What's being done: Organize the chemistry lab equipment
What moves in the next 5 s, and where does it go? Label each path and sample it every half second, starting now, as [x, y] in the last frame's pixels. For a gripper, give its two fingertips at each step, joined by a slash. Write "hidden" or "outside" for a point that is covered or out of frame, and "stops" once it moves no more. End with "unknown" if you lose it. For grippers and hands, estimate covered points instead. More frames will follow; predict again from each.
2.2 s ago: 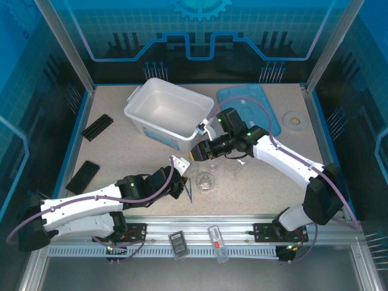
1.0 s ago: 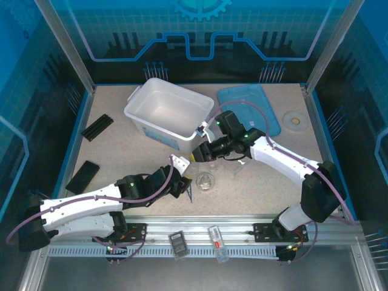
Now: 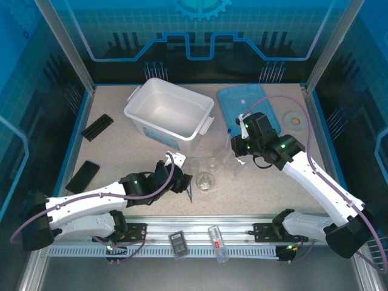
robot's left gripper: [171, 165]/[187, 174] [171, 166]/[187, 174] [170, 166]/[187, 175] [170, 165]/[186, 174] [169, 165]/[186, 173] [171, 167]/[187, 175] [188, 167]/[202, 178] [197, 168]/[211, 179] [200, 170]/[210, 178] [202, 173]/[208, 178] [204, 175]/[207, 177]
robot's right gripper: [234, 142]/[237, 142] [242, 143]/[244, 143] [240, 147]/[242, 146] [238, 145]/[241, 145] [236, 147]/[242, 146] [238, 144]/[245, 143] [239, 141]/[253, 139] [242, 142]/[256, 140] stops

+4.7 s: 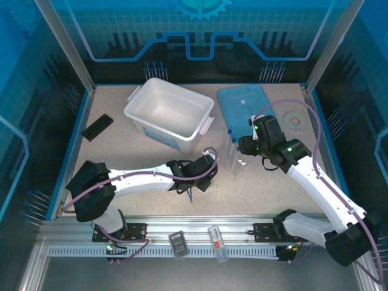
round glass flask: [206, 181] [205, 181] [205, 173] [199, 145] [192, 120] [184, 115] [183, 123] [185, 128] [187, 130] stops
robot's left gripper: [204, 174]/[207, 177] [203, 176]/[206, 178] [203, 169]/[206, 171] [197, 139]/[201, 141] [189, 109]/[193, 111] [180, 105]/[183, 106] [182, 116]/[186, 117] [185, 121]/[188, 122] [187, 127]/[190, 128] [182, 125]/[194, 130] [179, 118]/[195, 124]

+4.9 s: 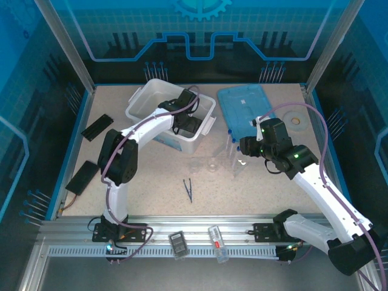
robot's left gripper: [180, 121]/[195, 127] [179, 114]/[196, 121] [178, 134]/[195, 143] [177, 152]/[194, 160] [182, 157]/[198, 165] [186, 160]/[198, 166] [189, 161]/[197, 165] [191, 161]/[197, 163] [191, 161]/[197, 163] [190, 142]/[196, 145] [176, 117]/[182, 119]

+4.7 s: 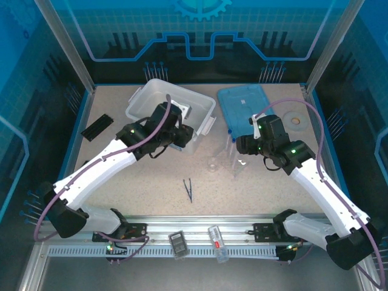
robot's left gripper: [183, 129]/[189, 131] [175, 113]/[181, 115] [173, 113]/[179, 115] [173, 117]/[179, 119] [175, 120]/[181, 122] [176, 122]/[182, 124] [175, 122]/[183, 125] [170, 119]/[185, 124] [169, 111]/[185, 115] [188, 121]/[203, 129] [198, 139]/[213, 148]

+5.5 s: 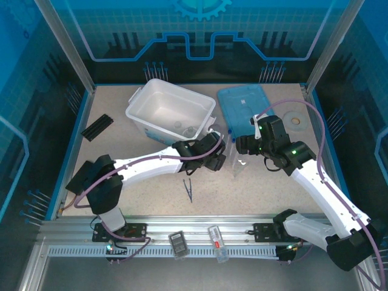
robot's left gripper: [204, 150]/[219, 159] [205, 158]/[219, 165] [205, 161]/[218, 168] [209, 161]/[217, 165] [208, 160]/[216, 164] [205, 150]/[213, 155] [196, 126]/[205, 130] [176, 106]/[185, 108] [160, 102]/[168, 103] [156, 106]/[165, 107] [158, 110]/[167, 110]

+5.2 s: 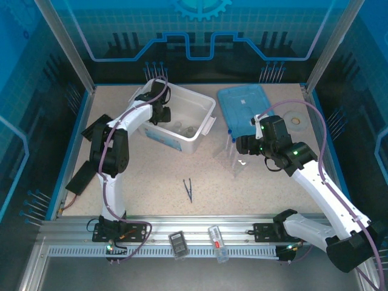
robot's left gripper: [157, 118]/[165, 118] [156, 123]/[164, 123] [154, 126]/[164, 126] [153, 122]/[168, 121] [156, 107]/[172, 107] [147, 132]/[164, 133] [141, 147]/[158, 147] [135, 154]/[152, 152] stops
robot's right gripper: [240, 141]/[259, 138] [240, 141]/[259, 138] [240, 141]/[259, 138] [240, 141]/[259, 138] [230, 143]/[249, 137] [203, 159]/[221, 151] [185, 178]/[200, 170] [183, 188]/[194, 182] [185, 192]/[194, 186] [187, 191]/[192, 188] [188, 185]/[190, 183]

